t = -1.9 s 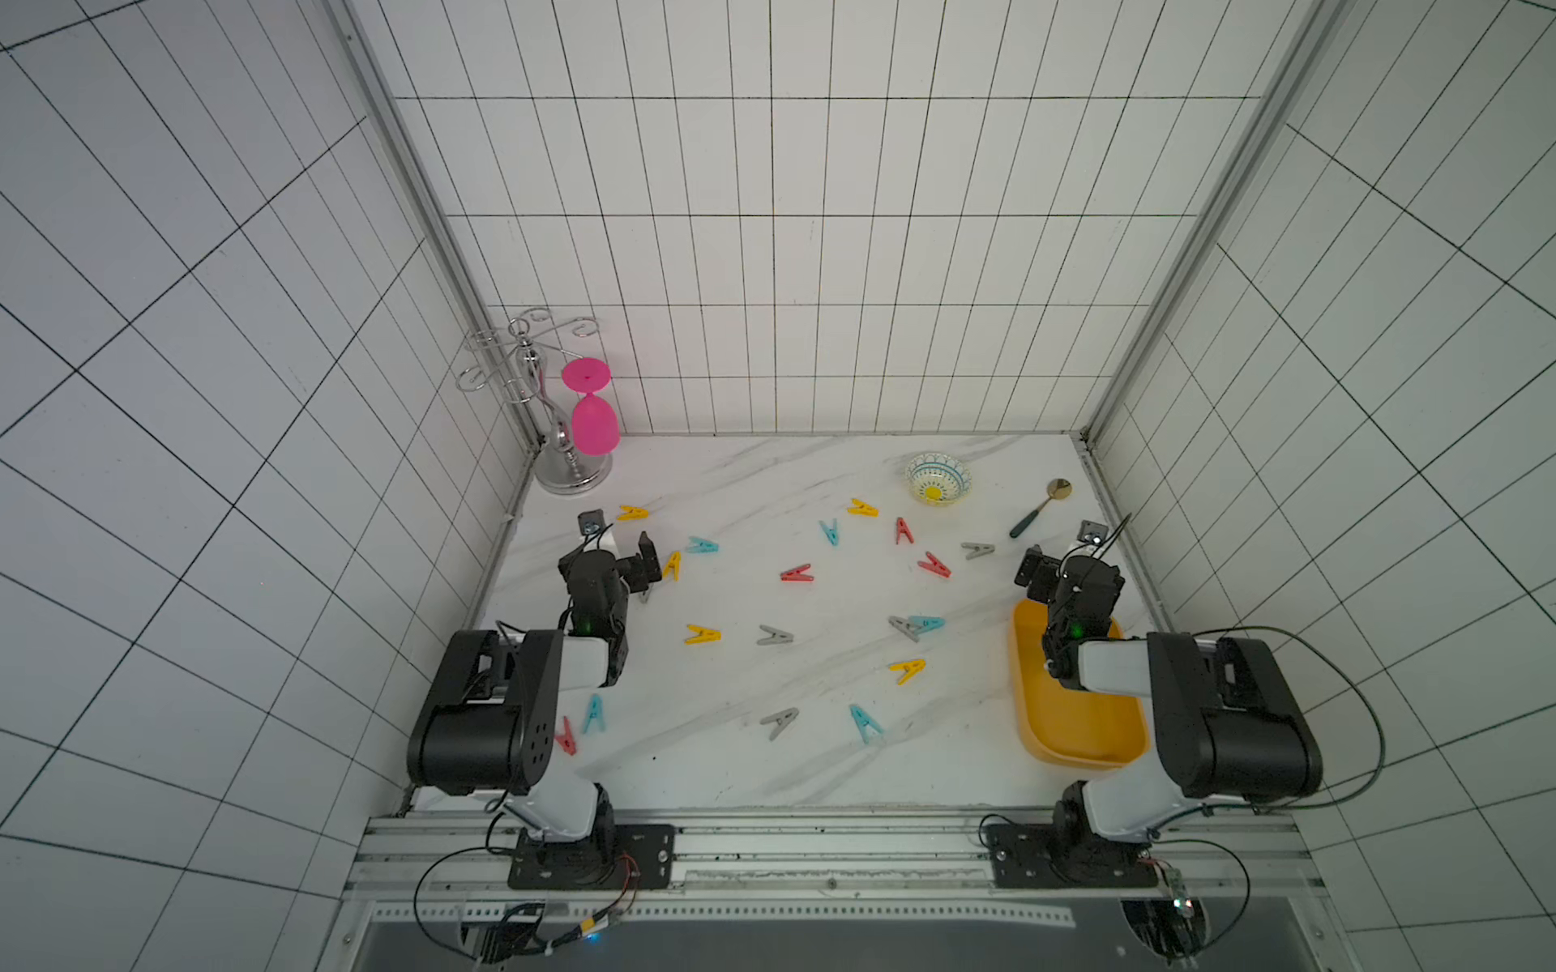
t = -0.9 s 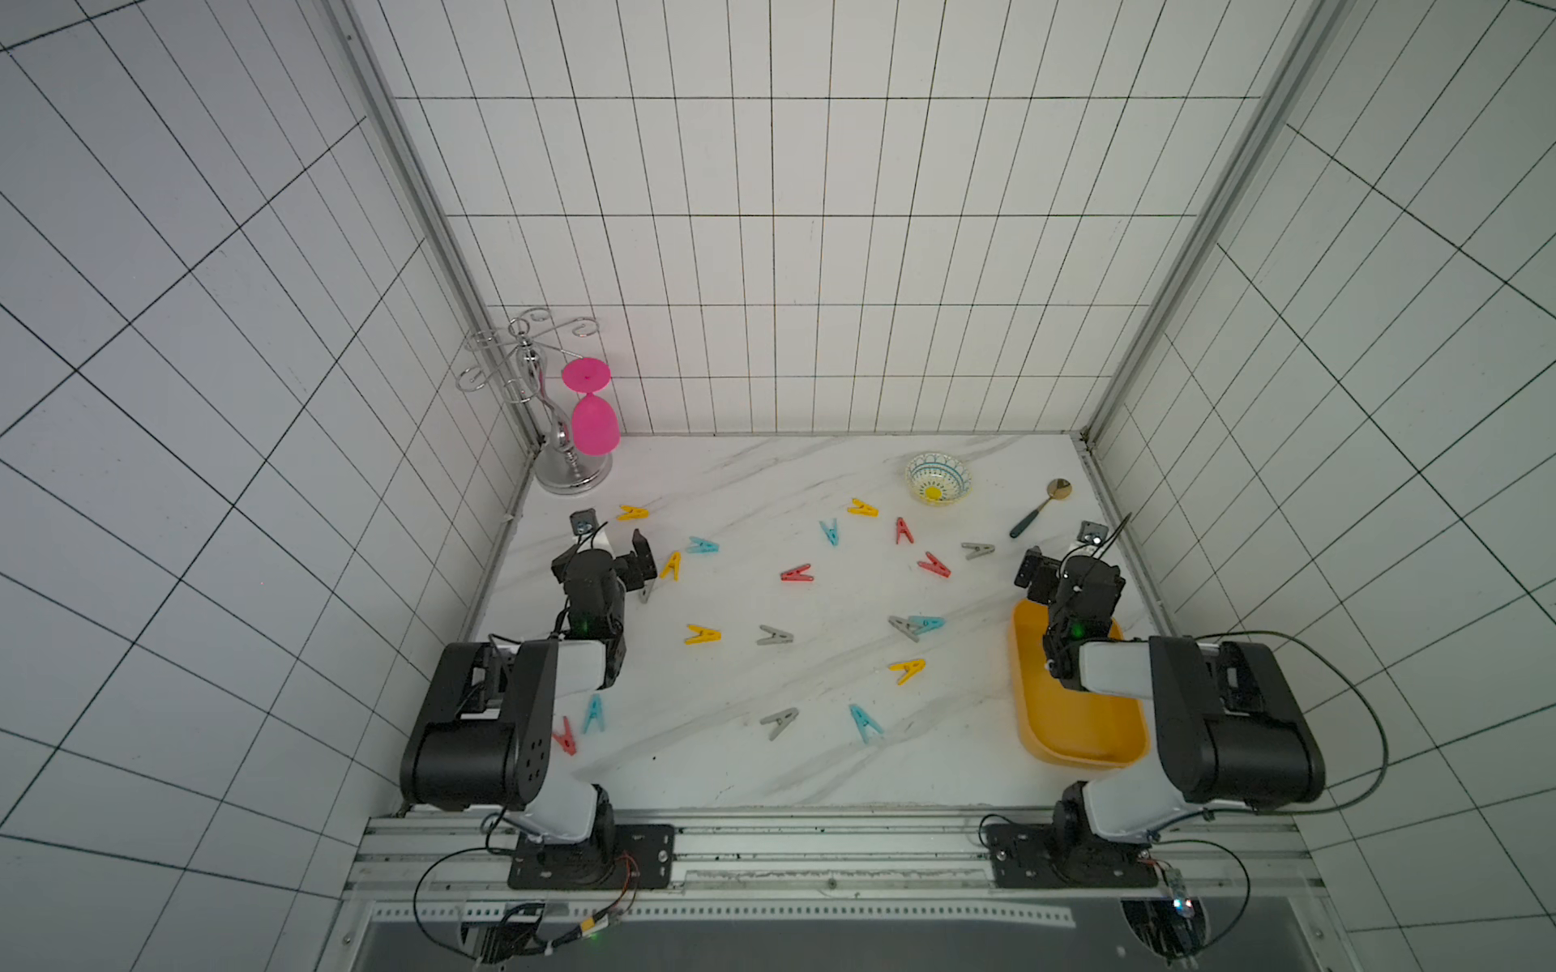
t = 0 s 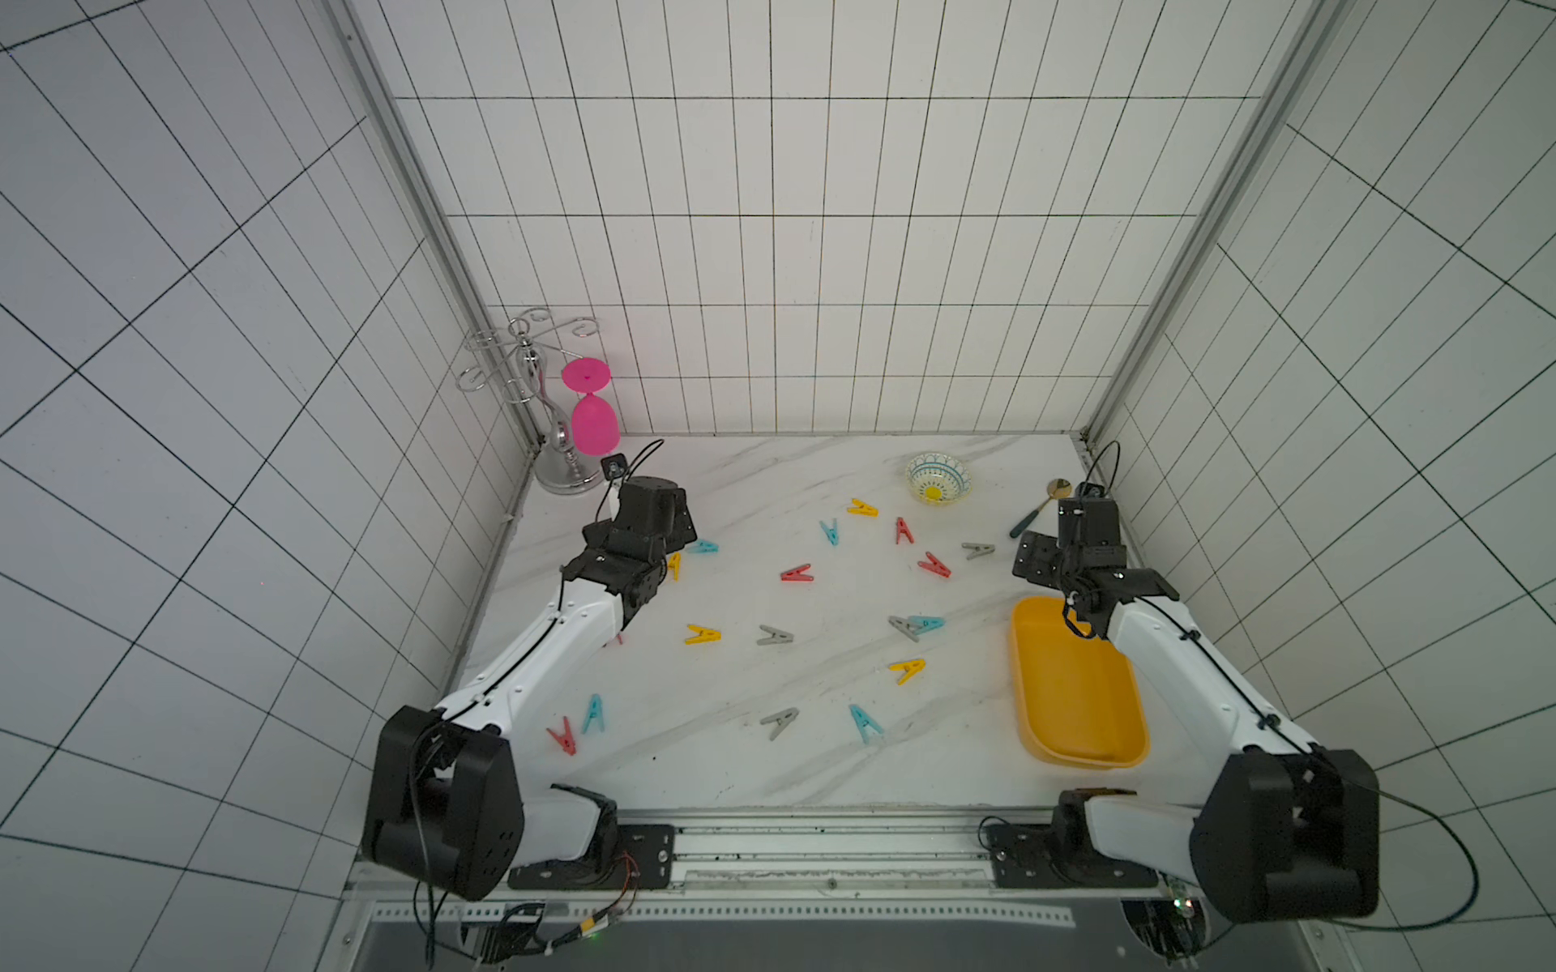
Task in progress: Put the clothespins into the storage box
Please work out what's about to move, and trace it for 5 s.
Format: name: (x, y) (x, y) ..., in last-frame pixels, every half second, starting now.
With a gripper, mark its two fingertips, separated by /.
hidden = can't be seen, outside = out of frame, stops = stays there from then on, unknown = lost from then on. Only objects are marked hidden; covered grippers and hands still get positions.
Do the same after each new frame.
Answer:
yellow storage box: (1077, 680) (1077, 680) (1077, 680) (1077, 683) (1065, 683) (1050, 663) stops
robot's left gripper: (611, 527)/(671, 507) (611, 586)/(671, 562) (607, 593)/(668, 569) (608, 594)/(670, 571) (606, 591)/(667, 568) (604, 589)/(665, 564) (600, 588)/(661, 563) (596, 582)/(658, 557) stops
robot's right gripper: (1029, 549)/(1089, 565) (1027, 600)/(1063, 614) (1014, 629)/(1039, 638) (1010, 638)/(1020, 641) (1004, 632)/(1011, 634) (989, 618)/(996, 620) (976, 610)/(997, 614) (983, 553)/(1014, 560) (976, 540)/(1002, 546) (972, 544)/(996, 551) (967, 545)/(987, 553)

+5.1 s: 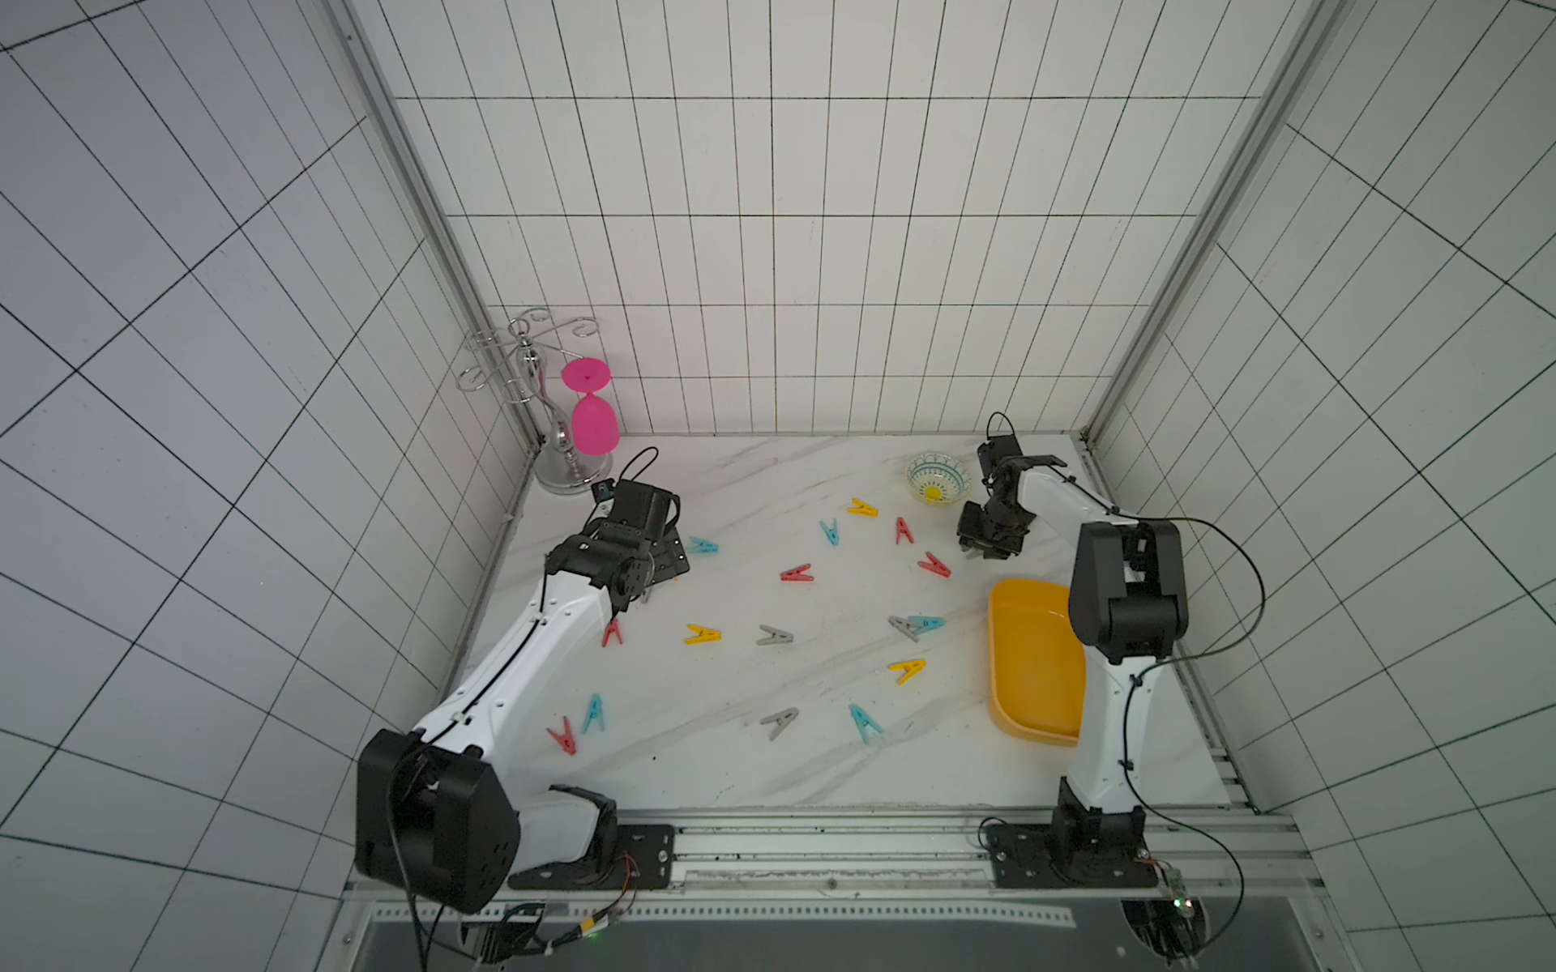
gray clothespin: (977, 549) (979, 549) (989, 539) hidden hidden hidden hidden (997, 605) stops
robot's right gripper: (967, 548)/(986, 555) (973, 551)/(980, 553) (993, 535)/(995, 536) (1033, 618)/(1035, 618) (1023, 638)/(1026, 639) (1006, 620)/(1013, 622) (995, 608)/(1011, 614) (984, 548)/(1009, 553) (933, 564)/(960, 561) (929, 577)/(955, 571) (930, 571)/(941, 568)

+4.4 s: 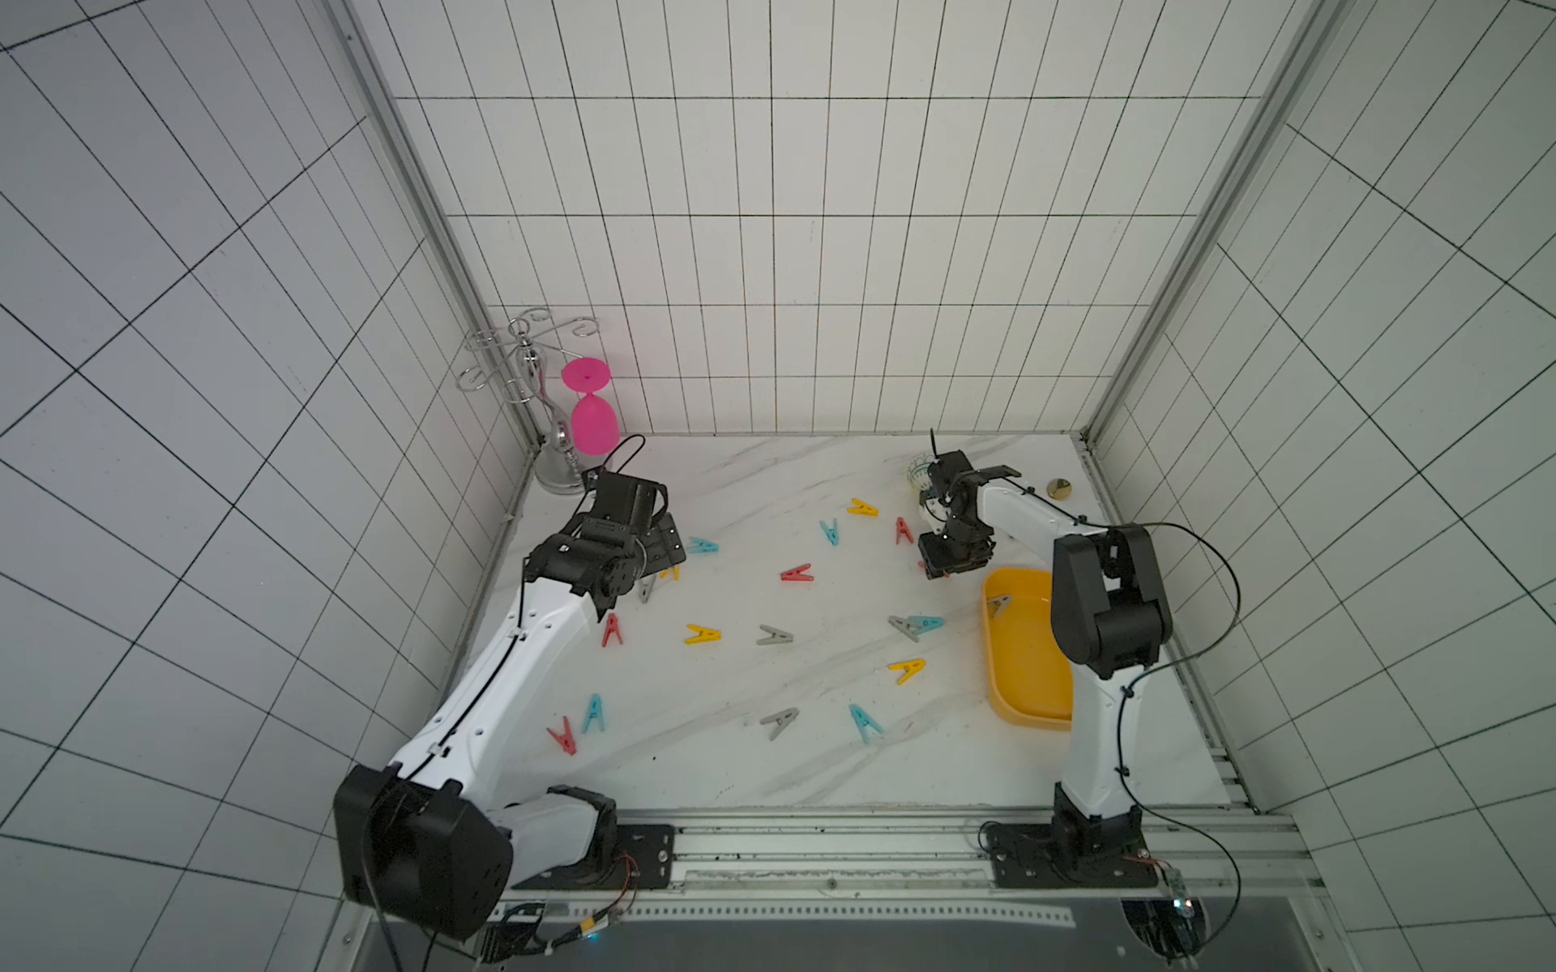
red clothespin: hidden hidden hidden hidden (1019, 622) (1016, 617) (987, 595) stops
robot's right gripper: (930, 576)/(955, 569) (929, 571)/(944, 567) (939, 548)/(948, 547) (1024, 619)/(1035, 622) (1021, 635)/(1032, 639) (1009, 618)/(1024, 624) (980, 594)/(999, 601) (992, 564)/(1014, 570) (926, 537)/(945, 537) (912, 538)/(929, 537) (905, 537)/(917, 537)

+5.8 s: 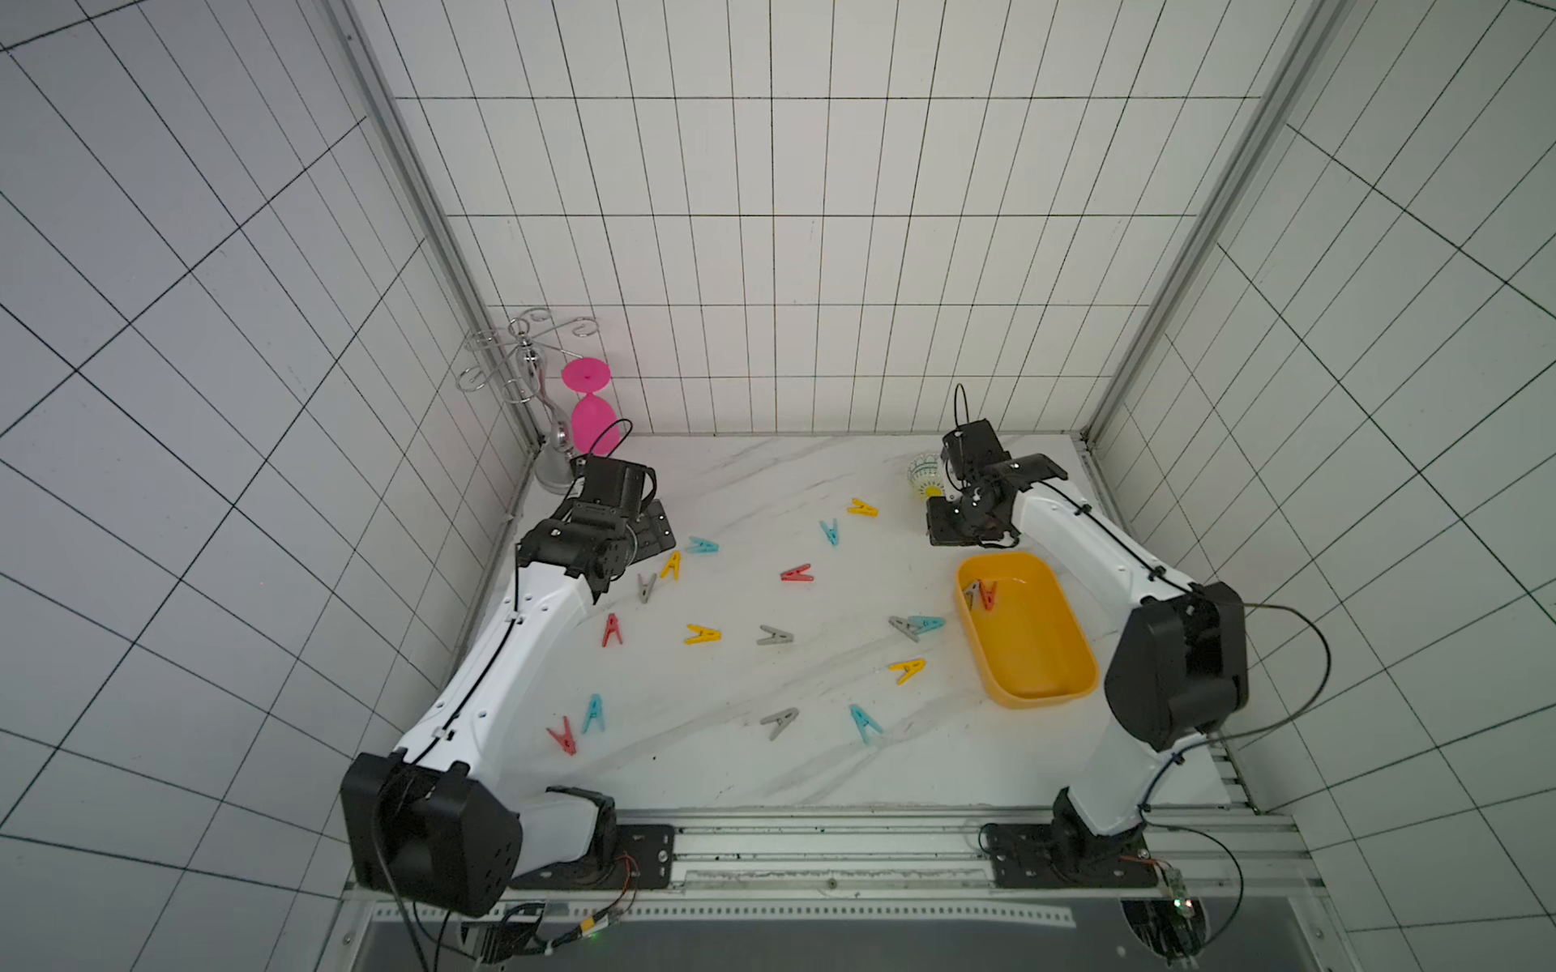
yellow storage box: (1026, 627) (1026, 627) (1022, 616) (1015, 598) stops
robot's right gripper: (944, 534)/(945, 534) (1013, 622)/(1016, 623) (1007, 618)/(1013, 619) (999, 594)/(1011, 597) (981, 566)/(1001, 569) (916, 633)/(933, 630) (904, 639)/(917, 637) (892, 631)/(896, 631) (924, 575)/(927, 575) (1015, 589)/(1019, 591) (1008, 609)/(1014, 611)

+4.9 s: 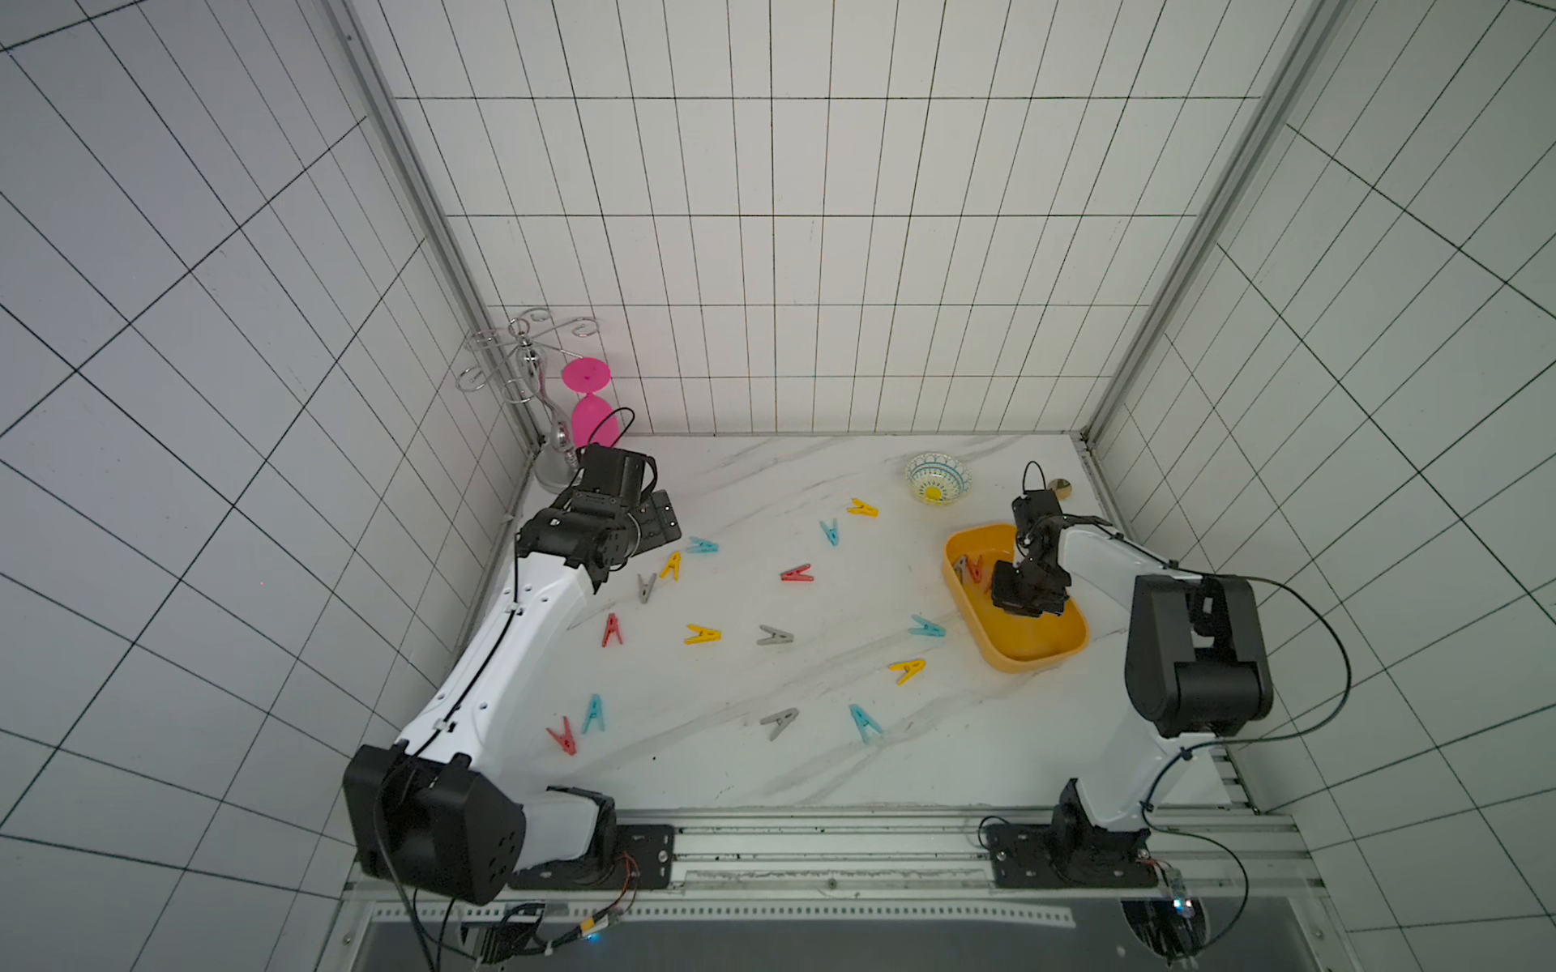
robot's right gripper: (1009, 609)/(1015, 611) (1001, 581)/(1008, 583) (994, 550)/(1011, 554) (914, 597)/(938, 594) (911, 633)/(938, 626) (910, 628)/(928, 624) (881, 608)/(904, 609) (895, 605)/(920, 605) (881, 613)/(905, 614) (882, 631)/(904, 630) (892, 631)/(902, 630)

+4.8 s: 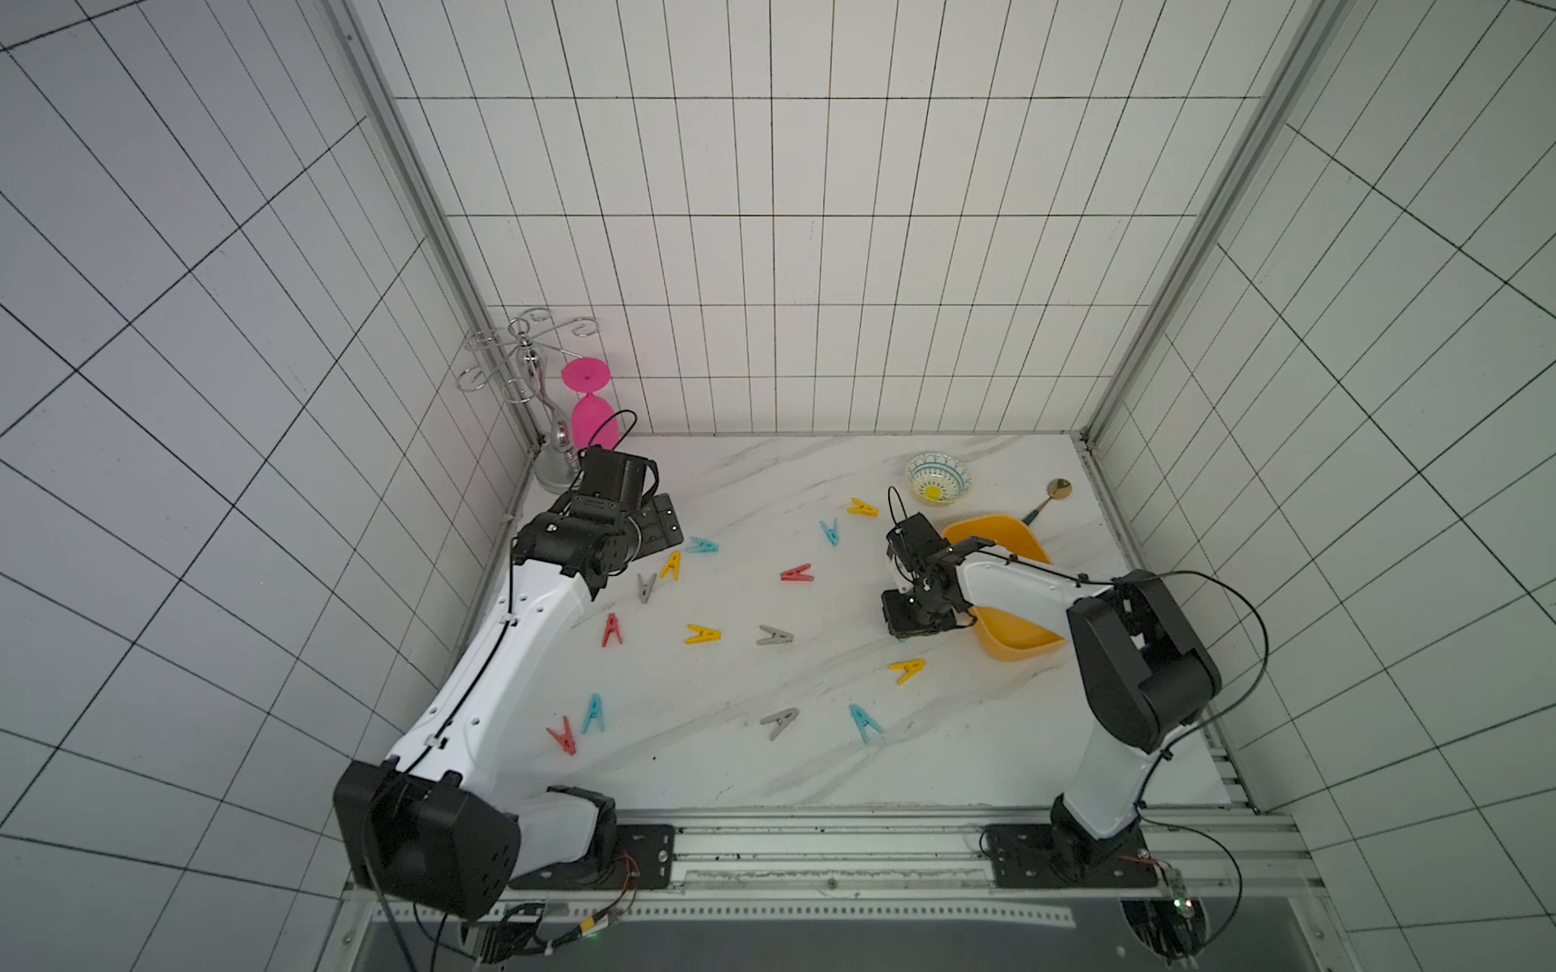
robot's right gripper: (890, 632)/(903, 630) (915, 594)/(926, 594) (1023, 577)/(1035, 581) (1020, 597)/(1033, 601) (1009, 569)/(1026, 574) (973, 551)/(996, 554) (911, 660)/(935, 656) (908, 692)/(930, 687) (897, 669)/(923, 662) (890, 659)/(917, 647) (878, 649)/(890, 644)

